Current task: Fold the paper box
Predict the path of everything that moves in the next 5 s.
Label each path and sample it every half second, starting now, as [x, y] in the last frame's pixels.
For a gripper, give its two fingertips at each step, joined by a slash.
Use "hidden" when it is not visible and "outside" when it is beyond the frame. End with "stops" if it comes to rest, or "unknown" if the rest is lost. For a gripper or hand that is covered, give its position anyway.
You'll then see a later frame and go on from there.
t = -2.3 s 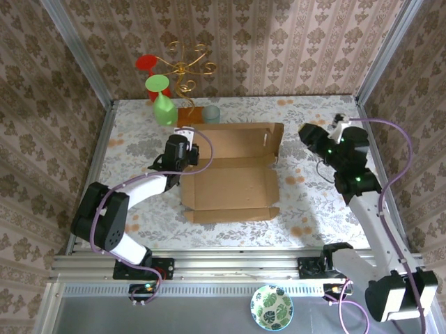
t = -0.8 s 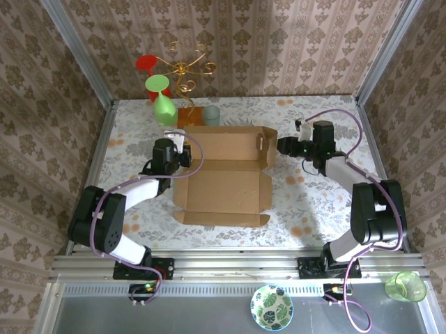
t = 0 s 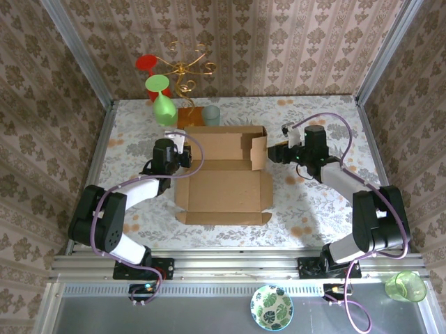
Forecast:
robot's right gripper: [267, 149]/[275, 146] [262, 157]/[270, 151] [261, 157]/[268, 151] [253, 149]/[262, 144] [258, 140]/[260, 139] [256, 139]/[257, 139] [259, 141]/[259, 141] [259, 148]/[260, 148] [257, 147]/[257, 147] [257, 148]/[257, 148] [260, 149]/[260, 149]

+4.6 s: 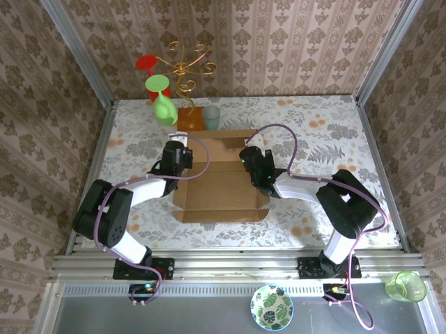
brown cardboard box: [222, 176] [226, 177] [229, 177] stops
robot's left gripper: [183, 148]/[184, 148] [186, 150]/[187, 150] [189, 150]/[190, 150] [190, 150]/[190, 150] [187, 149]/[194, 150] [179, 148]/[192, 149] [188, 151]/[198, 152] [196, 149]/[197, 149] [184, 138]/[196, 139] [179, 127]/[186, 123] [191, 130]/[196, 127]
robot's right gripper: [257, 149]/[258, 149] [260, 149]/[262, 148] [264, 144]/[274, 144] [262, 140]/[271, 140] [267, 139]/[268, 139] stops

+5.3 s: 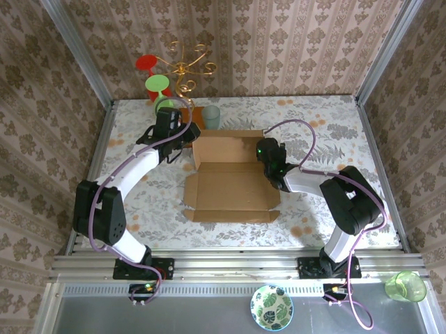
brown cardboard box: [231, 176] [231, 176] [231, 175] [234, 174] [249, 176] [259, 177] [264, 169] [265, 166] [265, 163] [253, 164] [236, 168]
robot's left gripper: [189, 135]/[196, 131] [193, 137]/[196, 135] [186, 141]/[197, 135] [175, 145]/[184, 140] [187, 177]/[198, 171] [202, 202]/[216, 194] [208, 198]/[221, 188] [216, 190]/[228, 180] [225, 176]/[229, 173] [216, 165]/[216, 165] [203, 150]/[203, 150]
robot's right gripper: [269, 141]/[270, 141] [269, 141]/[270, 141] [269, 141]/[270, 141] [277, 143]/[278, 144] [306, 161]/[308, 161] [314, 174]/[315, 174] [322, 175]/[323, 176] [322, 173]/[323, 174] [320, 176]/[320, 177] [303, 172]/[313, 186] [287, 144]/[299, 152]

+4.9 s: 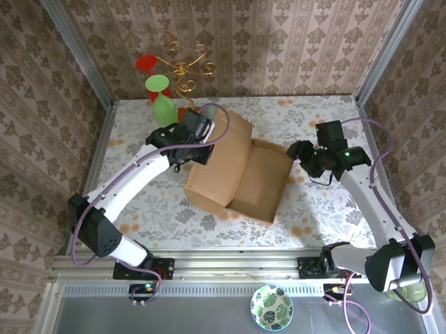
brown cardboard box: [237, 167] [231, 174] [228, 175] [226, 171] [228, 169] [235, 169] [239, 169] [242, 165] [242, 152] [244, 153] [247, 159]
robot's left gripper: [203, 151]/[203, 151] [207, 146]/[207, 146] [210, 140]/[210, 140] [209, 131]/[212, 137] [161, 128]/[176, 133] [171, 155]/[184, 156] [185, 155]/[193, 157] [197, 149]/[197, 149] [202, 126]/[202, 126] [204, 132]/[204, 132] [209, 141]/[209, 141]
robot's right gripper: [290, 154]/[302, 165] [267, 130]/[279, 125] [255, 131]/[263, 124] [254, 131]/[255, 131] [267, 139]/[267, 139] [271, 139]/[271, 139] [272, 137]/[272, 137] [274, 140]/[274, 140] [277, 127]/[277, 127] [278, 129]/[278, 129] [281, 136]/[282, 136]

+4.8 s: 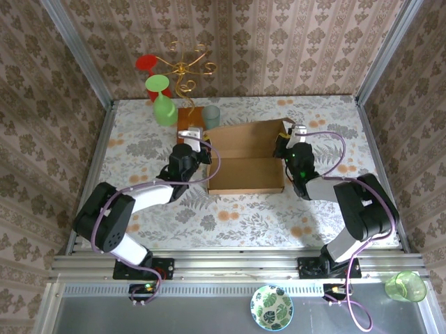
brown cardboard box: [247, 157] [248, 162] [250, 166] [251, 168] [251, 168] [250, 170] [249, 172] [249, 175] [249, 178] stops
robot's left gripper: [208, 138]/[208, 138] [211, 145]/[211, 145] [212, 146]/[212, 146] [212, 147]/[212, 147] [212, 147]/[213, 147] [213, 146]/[213, 146] [213, 148]/[213, 148] [212, 159]/[214, 159] [205, 165]/[213, 165] [188, 161]/[195, 157] [189, 153]/[198, 147]
robot's right gripper: [281, 134]/[281, 134] [280, 140]/[287, 141] [283, 144]/[294, 148] [288, 147]/[299, 153] [316, 105]/[324, 119] [289, 133]/[293, 145] [284, 143]/[288, 153] [284, 152]/[288, 159] [284, 154]/[288, 161] [289, 151]/[293, 157] [261, 161]/[267, 165]

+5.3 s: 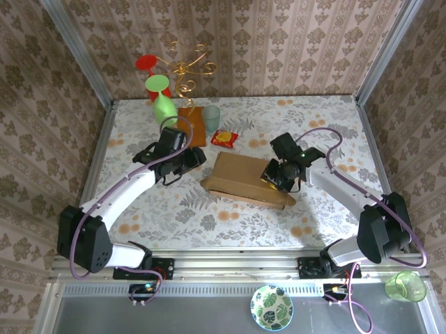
brown cardboard box: [249, 180] [253, 180] [259, 178] [259, 177] [259, 179] [256, 180] [249, 180] [248, 180] [248, 179] [247, 175] [245, 167]
robot's left gripper: [192, 164]/[202, 158] [203, 174]/[213, 170] [212, 178]/[220, 175] [216, 178]/[222, 176] [221, 177]/[223, 177] [218, 177]/[218, 177] [210, 178]/[210, 178] [208, 178]/[208, 178] [207, 178]/[207, 178] [206, 177]/[206, 177] [196, 163]/[203, 158]
robot's right gripper: [265, 179]/[271, 184] [267, 184]/[273, 187] [272, 179]/[278, 183] [272, 178]/[278, 181] [271, 179]/[277, 182] [289, 160]/[301, 169] [284, 169]/[295, 180] [279, 172]/[290, 183] [277, 171]/[289, 183] [265, 170]/[275, 182] [263, 163]/[269, 173]

